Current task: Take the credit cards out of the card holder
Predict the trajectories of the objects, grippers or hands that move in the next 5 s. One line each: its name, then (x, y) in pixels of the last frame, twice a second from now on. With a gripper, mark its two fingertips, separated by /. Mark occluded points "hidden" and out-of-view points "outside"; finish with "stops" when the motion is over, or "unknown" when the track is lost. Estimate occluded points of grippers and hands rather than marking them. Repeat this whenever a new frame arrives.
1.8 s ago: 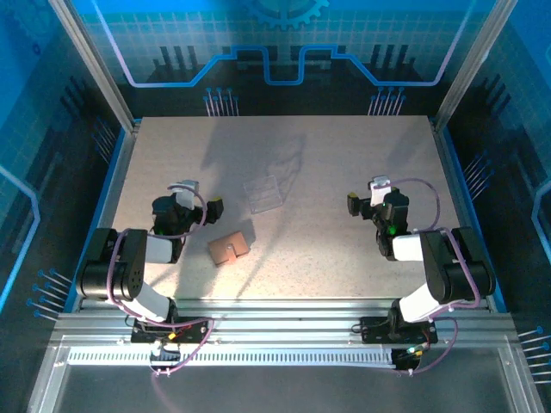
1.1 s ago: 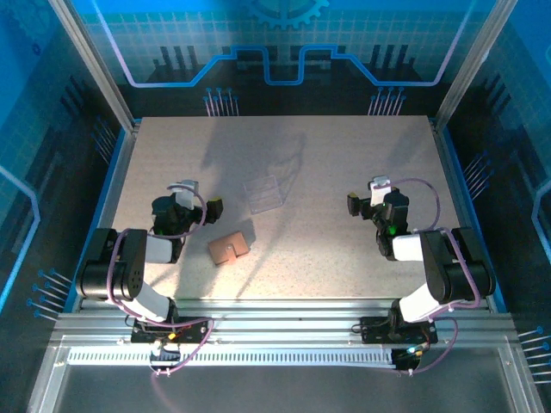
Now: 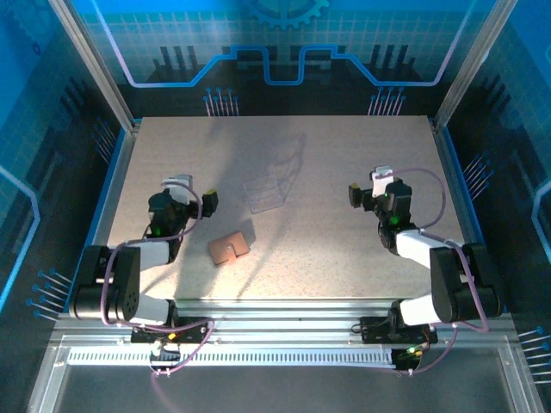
clear plastic card stand: (263, 194) (263, 194) (267, 193) (278, 189) (289, 184) (294, 183) (294, 187) stops
robot's left gripper: (185, 187)/(212, 191) (191, 170)/(217, 167) (238, 198)/(254, 185) (261, 193)/(274, 180) (273, 182)/(286, 170) (279, 180)/(291, 167) (280, 181)/(292, 168) (277, 194)/(289, 181) (272, 193)/(284, 180) (239, 202)/(259, 192) (219, 237)/(243, 227)
robot's right gripper: (355, 185)/(385, 180) (332, 169)/(357, 165) (309, 182)/(328, 187) (301, 187)/(317, 194) (301, 190)/(317, 196) (300, 180)/(316, 187) (297, 181)/(311, 187) (295, 192)/(310, 198) (296, 192)/(312, 198) (298, 188)/(314, 192) (293, 212)/(311, 215)

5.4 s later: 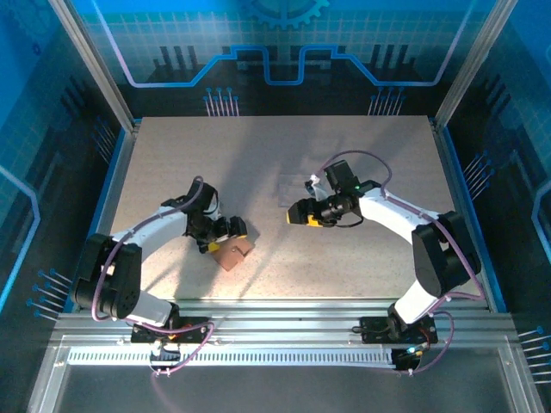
brown leather card holder: (232, 251) (248, 256) (254, 256) (260, 256) (266, 256) stops
robot's left gripper: (220, 247)/(244, 236) (244, 252)/(259, 243) (240, 252)/(259, 244) (240, 261)/(257, 253) (251, 256)/(263, 249) (255, 249)/(257, 246) (254, 249)/(254, 249) stops
robot's right gripper: (289, 221)/(306, 223) (283, 231)/(299, 233) (288, 239)/(304, 241) (286, 243)/(302, 244) (282, 251)/(296, 252) (269, 250)/(281, 249) (264, 253)/(275, 251) (264, 255)/(274, 253) (266, 256)/(274, 253) (268, 255)/(272, 253) (271, 253)/(273, 253)

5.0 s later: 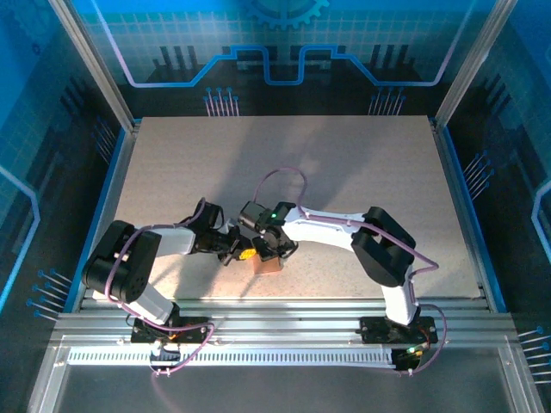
brown leather card holder: (267, 256) (273, 253) (294, 241) (298, 235) (286, 232) (282, 232) (288, 233) (293, 234) stops
red credit card: hidden hidden hidden (297, 235) (285, 234) (280, 234) (284, 234) stops
robot's left gripper: (255, 252)/(255, 252) (258, 226)/(259, 225) (276, 196)/(278, 195) (279, 187)/(281, 185) (273, 186)/(275, 185) (274, 198)/(275, 197) (297, 214)/(298, 214) (311, 227)/(311, 227) (311, 233)/(311, 233) (311, 233)/(311, 233) (304, 217)/(304, 217)
robot's right gripper: (271, 253)/(273, 253) (291, 239)/(292, 239) (309, 224)/(309, 224) (308, 217)/(308, 217) (290, 216)/(290, 216) (295, 215)/(295, 215) (324, 224)/(324, 224) (330, 229)/(330, 229) (327, 229)/(332, 231) (316, 224)/(320, 226) (308, 233)/(312, 235)

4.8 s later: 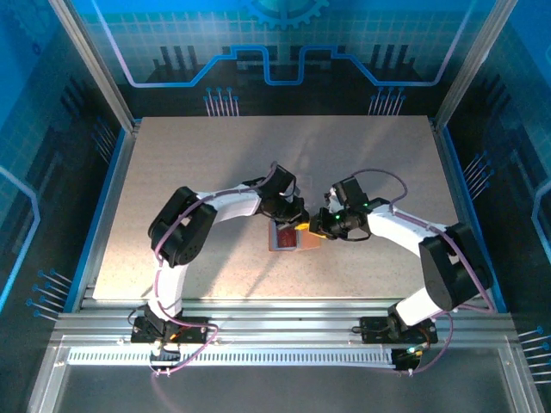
robot's left gripper: (308, 225)/(308, 225) (294, 224)/(294, 224) (280, 235)/(281, 235) (274, 237)/(274, 237) (271, 239)/(271, 239) (270, 242)/(270, 242) (270, 242)/(270, 242) (270, 242)/(270, 242) (269, 235)/(269, 235) (284, 224)/(284, 224) (286, 228)/(286, 228)
robot's right gripper: (310, 231)/(314, 232) (305, 232)/(309, 234) (302, 230)/(306, 231) (302, 233)/(305, 234) (300, 236)/(302, 236) (301, 240)/(302, 240) (302, 239)/(302, 239) (306, 237)/(307, 238) (308, 243)/(309, 243) (296, 233)/(301, 235) (290, 228)/(296, 231)

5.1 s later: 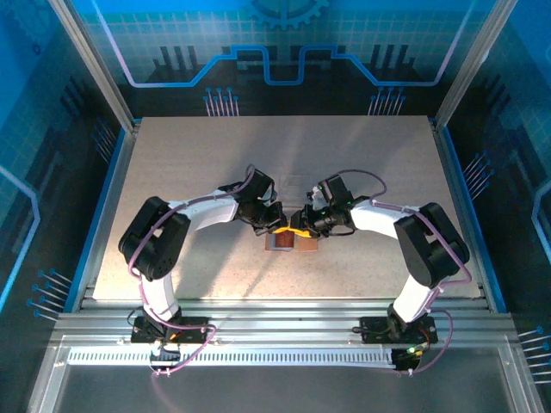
robot's left gripper: (286, 229)/(286, 229) (280, 233)/(280, 233) stops
robot's right gripper: (289, 228)/(295, 231) (289, 230)/(293, 233) (288, 232)/(292, 235) (290, 234)/(294, 237) (292, 235)/(296, 237) (293, 231)/(298, 234) (302, 238)/(307, 240) (301, 234)/(306, 236) (296, 233)/(300, 235) stops

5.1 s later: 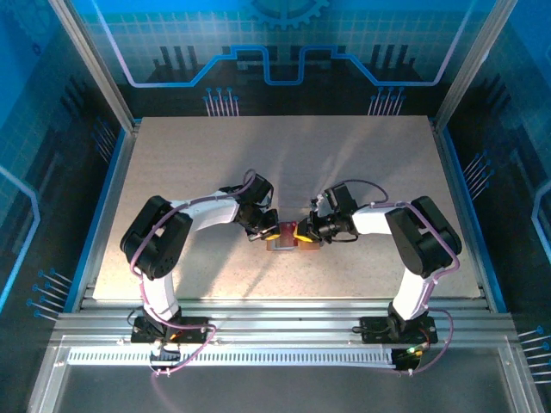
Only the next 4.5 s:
red credit card: (289, 235) (295, 234) (301, 232) (305, 223) (309, 200) (300, 188) (294, 183) (296, 187) (296, 191) (295, 195)
robot's left gripper: (276, 236)/(276, 236) (276, 236)/(276, 236) (277, 236)/(277, 236) (278, 230)/(280, 229) (270, 219)/(273, 218) (261, 215)/(263, 213) (255, 218)/(257, 217) stops
robot's right gripper: (296, 235)/(297, 236) (303, 234)/(303, 234) (307, 233)/(307, 233) (311, 223)/(311, 223) (318, 199)/(318, 199) (307, 187)/(307, 187) (299, 181)/(299, 181) (299, 184)/(299, 184) (299, 188)/(299, 188) (299, 193)/(299, 186)

